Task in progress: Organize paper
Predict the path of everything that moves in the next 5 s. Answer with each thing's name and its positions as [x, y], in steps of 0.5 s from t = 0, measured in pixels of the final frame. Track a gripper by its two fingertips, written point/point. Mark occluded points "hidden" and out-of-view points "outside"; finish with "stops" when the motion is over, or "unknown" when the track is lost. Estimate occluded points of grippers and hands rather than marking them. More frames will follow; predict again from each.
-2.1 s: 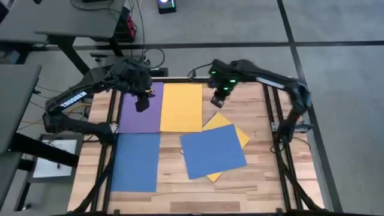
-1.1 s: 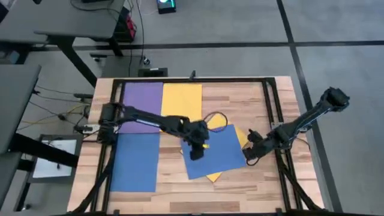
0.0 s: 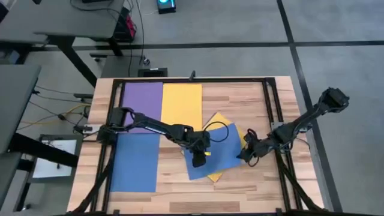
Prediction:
blue paper sheet: [212, 152] [211, 151] [209, 151] [209, 151] [212, 151] [209, 153] [186, 161] [163, 170] [140, 178] [150, 167] [138, 170]
left gripper: [205, 154]/[205, 151] [205, 154]/[205, 151] [205, 154]/[205, 151] [205, 154]/[205, 151] [205, 154]/[205, 152] [203, 154]/[203, 152] [179, 142]/[179, 138] [156, 130]/[155, 125] [132, 118]/[131, 112] [130, 121]/[130, 115] [130, 121]/[130, 116]
right gripper: [236, 157]/[239, 154] [232, 155]/[235, 152] [228, 152]/[231, 149] [226, 151]/[230, 147] [227, 152]/[229, 151] [230, 156]/[231, 155] [207, 161]/[208, 160] [185, 166]/[186, 164] [162, 171]/[163, 169] [156, 146]/[157, 145] [147, 149]/[148, 147]

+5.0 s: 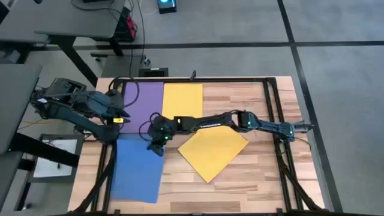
blue paper sheet: [138, 170] [137, 164] [139, 164] [139, 163] [138, 163] [137, 163] [137, 163] [136, 164] [136, 162] stops
left gripper: [130, 121]/[130, 116] [130, 121]/[130, 116] [131, 121]/[131, 116] [131, 121]/[131, 116] [130, 121]/[130, 116] [128, 120]/[128, 115] [125, 119]/[125, 114] [125, 119]/[125, 114] [126, 119]/[126, 114] [128, 119]/[128, 114] [145, 124]/[145, 119]
right gripper: [146, 149]/[148, 148] [144, 143]/[145, 141] [147, 144]/[148, 141] [146, 138]/[148, 133] [163, 150]/[163, 145] [162, 154]/[162, 150] [162, 158]/[162, 155] [160, 155]/[160, 152] [158, 152]/[158, 149] [160, 142]/[159, 140] [179, 131]/[178, 128]

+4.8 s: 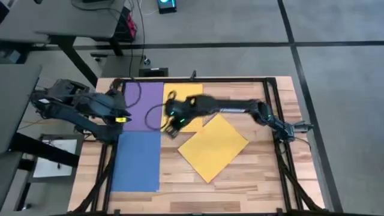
yellow paper sheet: [213, 148] [213, 148] [213, 148] [213, 148] [212, 148] [211, 149] [211, 149] [211, 148] [207, 146] [198, 136] [188, 125]
left gripper: [131, 119]/[131, 114] [165, 131]/[165, 126] [194, 143]/[195, 139] [199, 151]/[200, 147] [200, 152]/[201, 149] [200, 152]/[201, 149] [200, 152]/[201, 149] [199, 152]/[200, 149] [192, 140]/[193, 137] [175, 118]/[175, 114] [162, 100]/[160, 96]
right gripper: [164, 130]/[162, 128] [201, 131]/[199, 129] [231, 135]/[229, 132] [232, 143]/[230, 140] [232, 147]/[230, 144] [229, 150]/[227, 147] [228, 150]/[227, 148] [229, 151]/[227, 149] [227, 143]/[226, 141] [208, 120]/[207, 118] [192, 99]/[191, 97]

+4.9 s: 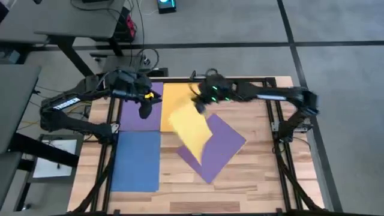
yellow paper sheet: [191, 127] [179, 114] [183, 107] stops
left gripper: [162, 100]/[161, 96] [160, 100]/[158, 95] [159, 97]/[157, 93] [159, 97]/[157, 93] [159, 98]/[157, 93] [158, 98]/[157, 94] [157, 99]/[156, 94] [161, 103]/[160, 99] [172, 114]/[171, 110] [190, 132]/[190, 128] [199, 142]/[199, 139]
right gripper: [193, 101]/[192, 99] [187, 90]/[186, 89] [190, 83]/[190, 81] [188, 84]/[188, 82] [188, 84]/[188, 80] [189, 85]/[189, 80] [193, 84]/[191, 79] [209, 84]/[207, 79] [227, 99]/[226, 94] [230, 121]/[228, 117] [231, 129]/[230, 126]

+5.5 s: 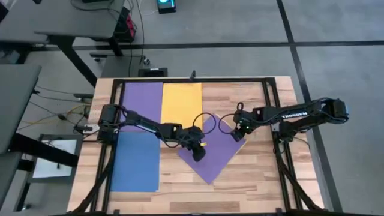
left gripper: [202, 146]/[203, 143] [202, 146]/[203, 143] [202, 146]/[203, 143] [204, 146]/[205, 143] [207, 146]/[208, 143] [207, 147]/[208, 144] [208, 151]/[209, 148] [212, 153]/[212, 150] stops
right gripper: [233, 134]/[231, 131] [231, 136]/[229, 134] [231, 137]/[230, 135] [231, 138]/[230, 135] [232, 138]/[230, 136] [232, 141]/[230, 138] [232, 142]/[230, 139] [233, 142]/[231, 140] [236, 144]/[234, 142] [234, 146]/[232, 143] [231, 148]/[229, 144]

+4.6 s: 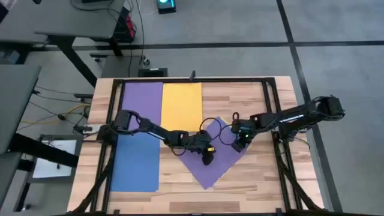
purple paper sheet: [212, 152] [210, 152] [208, 152] [206, 152] [205, 152] [209, 152] [211, 152] [211, 144] [189, 129] [153, 116] [144, 111]
left gripper: [213, 151]/[213, 148] [213, 151]/[213, 148] [213, 151]/[213, 148] [213, 151]/[213, 148] [213, 151]/[213, 148] [213, 151]/[213, 148] [213, 150]/[213, 147] [203, 141]/[203, 137] [174, 121]/[173, 116] [151, 112]/[150, 108] [145, 110]/[143, 105]
right gripper: [233, 146]/[232, 143] [230, 148]/[229, 144] [229, 145]/[229, 140] [227, 142]/[230, 136] [224, 144]/[227, 137] [222, 142]/[224, 138] [222, 141]/[224, 139] [221, 137]/[223, 135] [200, 123]/[201, 121] [165, 106]/[166, 104] [153, 101]/[155, 99]

